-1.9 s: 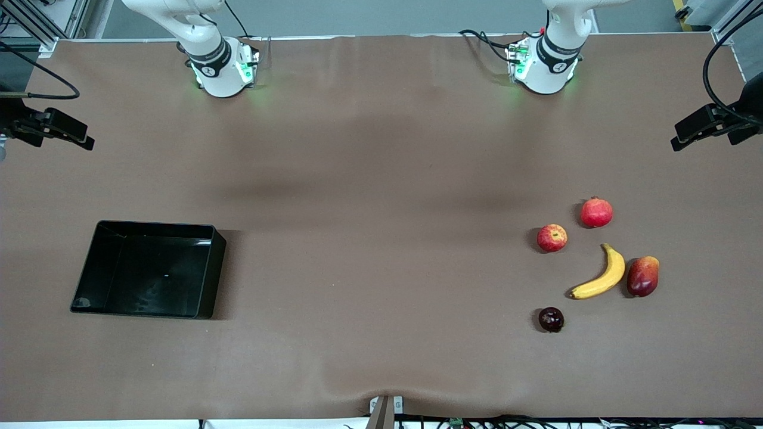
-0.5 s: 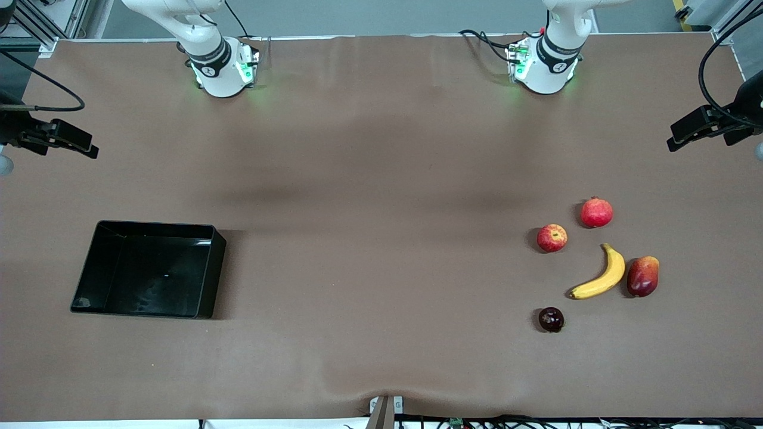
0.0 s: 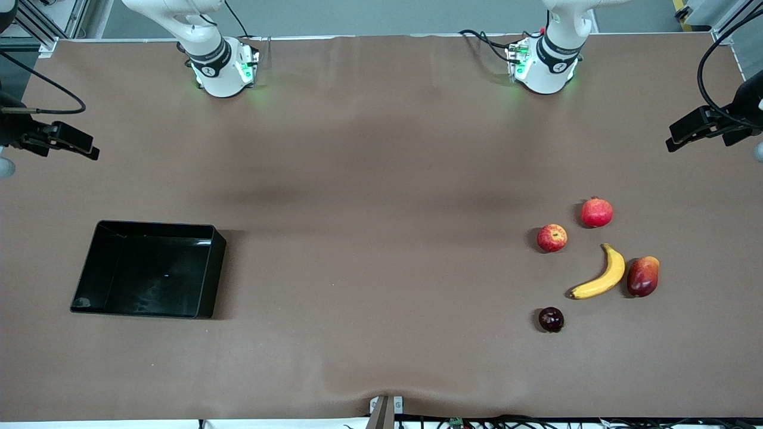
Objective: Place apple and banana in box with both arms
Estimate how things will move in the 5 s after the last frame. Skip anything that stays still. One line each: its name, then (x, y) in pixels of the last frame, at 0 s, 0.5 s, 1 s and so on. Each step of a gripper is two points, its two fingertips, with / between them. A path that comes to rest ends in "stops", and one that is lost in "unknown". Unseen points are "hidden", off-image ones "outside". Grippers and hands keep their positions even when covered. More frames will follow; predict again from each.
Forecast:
black box: (149, 269) (149, 269) (149, 269) (149, 269) (149, 269) (149, 269) (149, 269) (149, 269) (150, 269) (151, 268) (172, 267)
robot's left gripper: (669, 148)/(721, 142) (665, 151)/(716, 146) (631, 171)/(678, 168) (596, 206)/(637, 204) (575, 222)/(612, 221) (559, 235)/(594, 234) (550, 243)/(583, 243) (545, 244)/(579, 245) (542, 244)/(574, 244) (536, 242)/(568, 240) (538, 239)/(570, 238)
robot's right gripper: (49, 152)/(95, 155) (44, 168)/(89, 171) (39, 196)/(83, 197) (36, 212)/(77, 213) (41, 242)/(78, 241) (54, 261)/(89, 260) (70, 267)/(102, 267) (81, 271)/(112, 272) (97, 272)/(106, 272) (102, 273)/(102, 273) (86, 276)/(87, 276)

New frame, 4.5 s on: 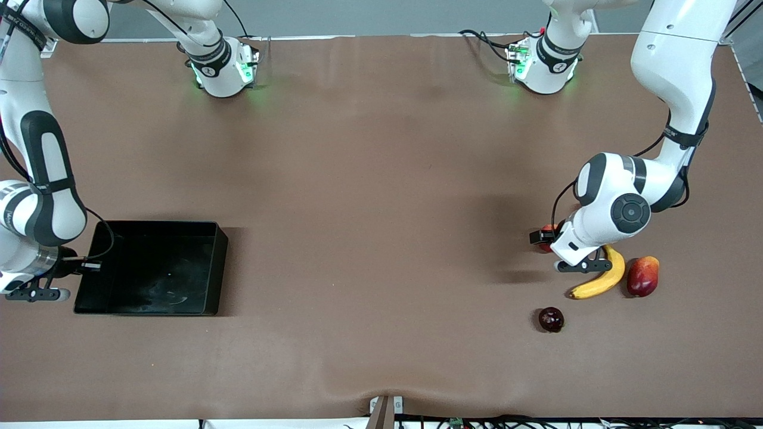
black box: (151, 268) (174, 267) (197, 265) (258, 258) (347, 247) (399, 237) (418, 233) stops
red-yellow apple: (552, 237) (551, 238) (551, 238) (561, 235) (577, 230) (569, 226) (555, 225) (544, 224) hidden hidden hidden
robot's left gripper: (536, 241)/(568, 240) (538, 239)/(570, 238) (539, 237)/(568, 237) (543, 236)/(569, 236) (564, 231)/(593, 230) (562, 226)/(592, 224) (533, 223)/(562, 218) (529, 225)/(558, 221) (512, 224)/(540, 218) (493, 226)/(521, 218) (471, 225)/(498, 217)
robot's right gripper: (101, 273)/(102, 273) (85, 277)/(86, 276) (117, 280)/(118, 280) (199, 269)/(200, 269) (286, 248)/(287, 248) (343, 237)/(344, 238) (362, 230)/(363, 230) (363, 230)/(374, 232) (345, 233)/(377, 239) (290, 242)/(324, 248) (218, 244)/(255, 246)

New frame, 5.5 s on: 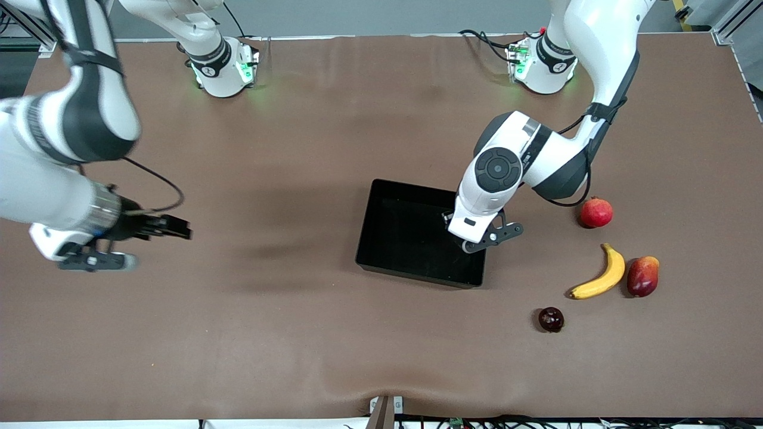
robot's left gripper: (454, 223)/(480, 213) (441, 226)/(467, 215) (439, 236)/(464, 226) (439, 239)/(463, 230) (436, 241)/(466, 230) (442, 255)/(475, 243) (504, 252)/(543, 241) (581, 246)/(624, 247) (606, 249)/(642, 264) (598, 263)/(627, 285) (602, 267)/(627, 288)
robot's right gripper: (150, 236)/(188, 235) (69, 203)/(111, 200) (37, 159)/(84, 157) (28, 138)/(77, 139) stops

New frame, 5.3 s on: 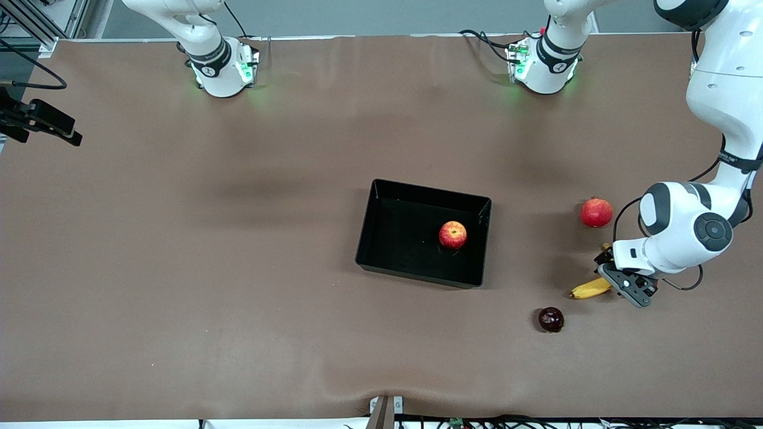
yellow banana: (603, 275) (604, 278) (610, 275) (595, 258) (569, 241) (494, 228) (432, 219) (412, 224) (408, 229) (403, 233) (402, 234)
robot's left gripper: (599, 271)/(621, 292) (601, 279)/(613, 289) (607, 278)/(619, 289) (627, 255)/(641, 268) (570, 244)/(586, 251) (492, 232)/(508, 232) (429, 220)/(443, 215) (412, 226)/(424, 221) (405, 233)/(417, 227) (401, 234)/(416, 227) (398, 241)/(428, 228)

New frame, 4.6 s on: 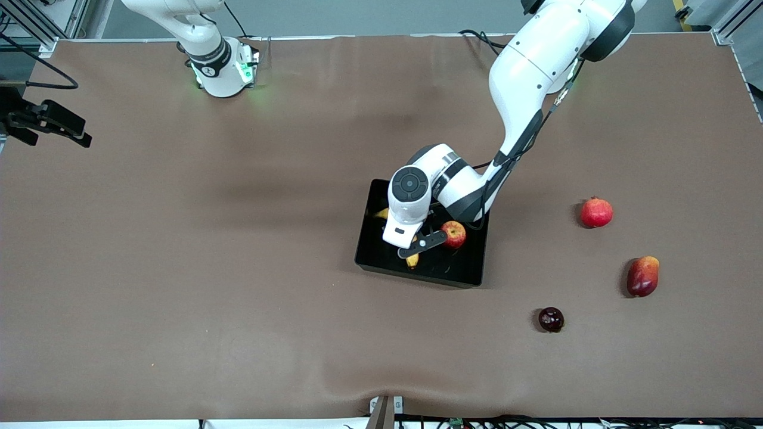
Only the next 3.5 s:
robot's left gripper: (398, 235)/(418, 227) (407, 241)/(438, 226) (490, 219)/(531, 206) (609, 190)/(658, 180) (670, 172)/(723, 163) (668, 153)/(722, 144) (661, 145)/(714, 138) (648, 141)/(700, 137)

